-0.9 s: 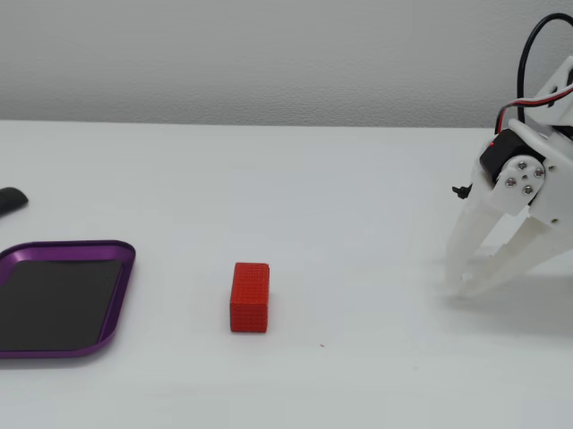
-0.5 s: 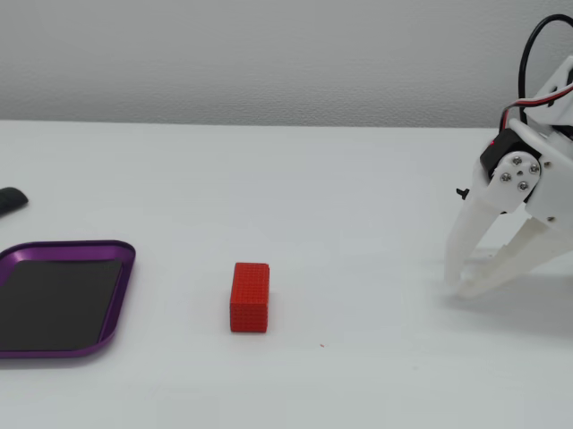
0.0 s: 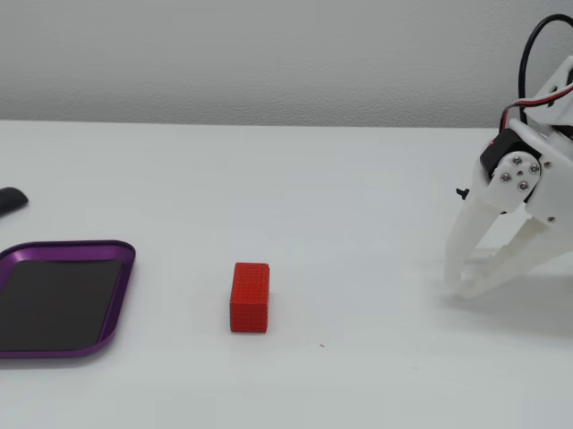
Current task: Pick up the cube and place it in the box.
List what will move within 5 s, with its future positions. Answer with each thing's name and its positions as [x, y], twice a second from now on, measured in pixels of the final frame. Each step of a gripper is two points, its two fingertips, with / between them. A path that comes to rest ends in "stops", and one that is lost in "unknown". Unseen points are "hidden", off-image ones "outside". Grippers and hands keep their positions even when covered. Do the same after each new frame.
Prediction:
red block: [250, 298] [250, 298] [250, 298] [250, 298] [250, 298] [250, 298] [253, 297] [247, 280] [155, 198] [64, 116] [52, 177]
white robot gripper: [450, 286]/[460, 294] [381, 209]/[389, 224] [340, 148]/[377, 184] [253, 198]/[342, 227] [216, 268]/[318, 286] [195, 271]/[298, 293] [208, 285]/[291, 299] [225, 272]/[272, 280] [137, 181]/[184, 204] [49, 91]/[96, 127] [38, 154]/[83, 185]

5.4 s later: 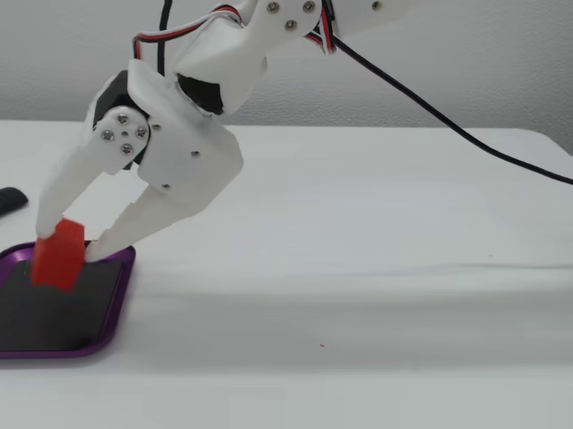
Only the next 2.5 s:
red block: [59, 255] [64, 275] [69, 296] [73, 313] stops
white robot gripper: [44, 236]/[88, 257] [161, 184]/[208, 211] [278, 132]/[328, 164] [377, 105]/[425, 140] [403, 181]/[433, 204] [429, 257]/[442, 269]

